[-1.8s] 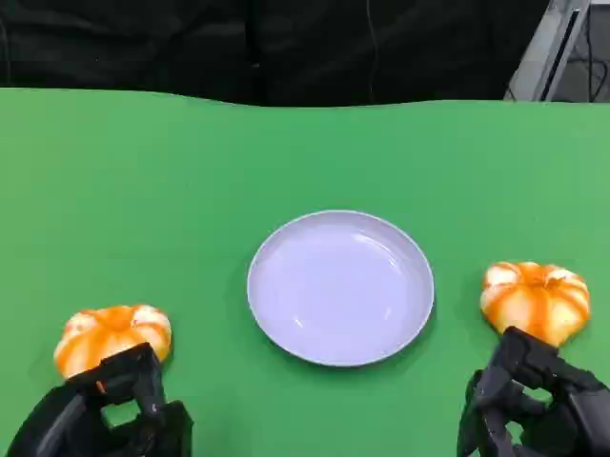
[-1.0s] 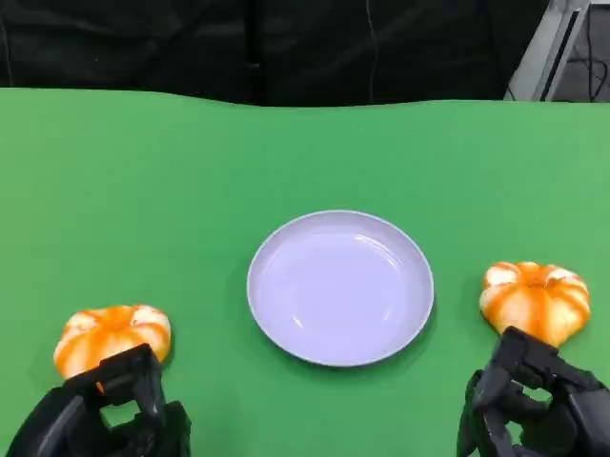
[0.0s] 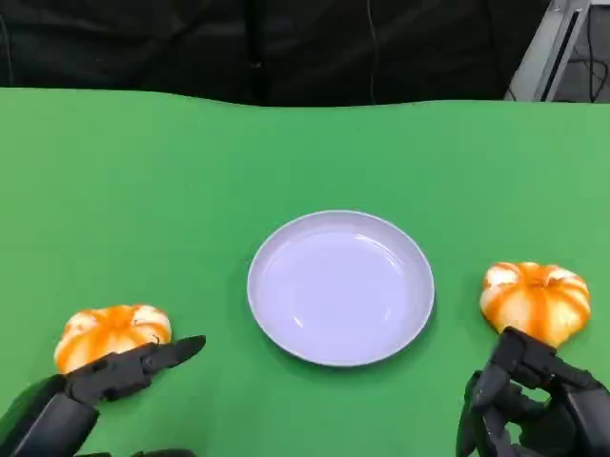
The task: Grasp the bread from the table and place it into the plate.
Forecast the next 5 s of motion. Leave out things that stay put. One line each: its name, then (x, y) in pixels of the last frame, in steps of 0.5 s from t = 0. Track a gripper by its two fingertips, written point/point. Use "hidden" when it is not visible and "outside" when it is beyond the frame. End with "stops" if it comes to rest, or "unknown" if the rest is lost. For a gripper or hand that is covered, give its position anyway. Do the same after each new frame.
left gripper: (193, 454)/(205, 340) (167, 433)/(182, 318) (141, 411)/(159, 296) (125, 400)/(143, 290) (124, 405)/(136, 309) (125, 407)/(134, 317) (126, 406)/(136, 318) (126, 403)/(137, 319) (125, 400)/(137, 319) (125, 397)/(137, 319) (128, 392)/(138, 316)

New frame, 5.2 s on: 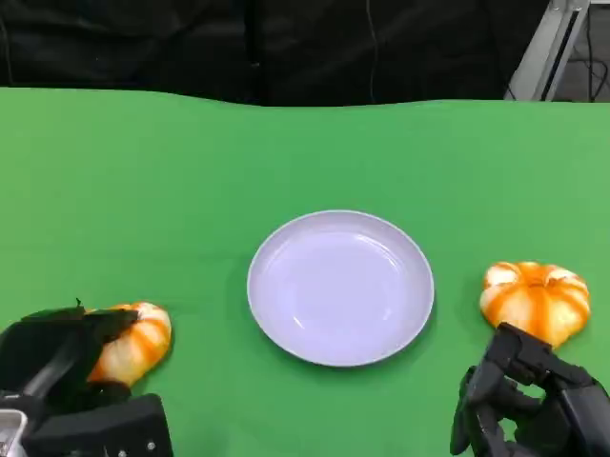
orange and white bread bun: (115, 346) (112, 336) (119, 327) (171, 277) (260, 233) (307, 257) (330, 283) (334, 288) stops
left gripper: (130, 390)/(138, 315) (131, 375)/(132, 317) (138, 371)/(134, 313) (185, 326)/(184, 266) (268, 284)/(273, 223) (309, 301)/(322, 237) (333, 322)/(346, 239) (349, 324)/(352, 202) (299, 312)/(318, 237) (179, 402)/(193, 399) (173, 395)/(181, 393)

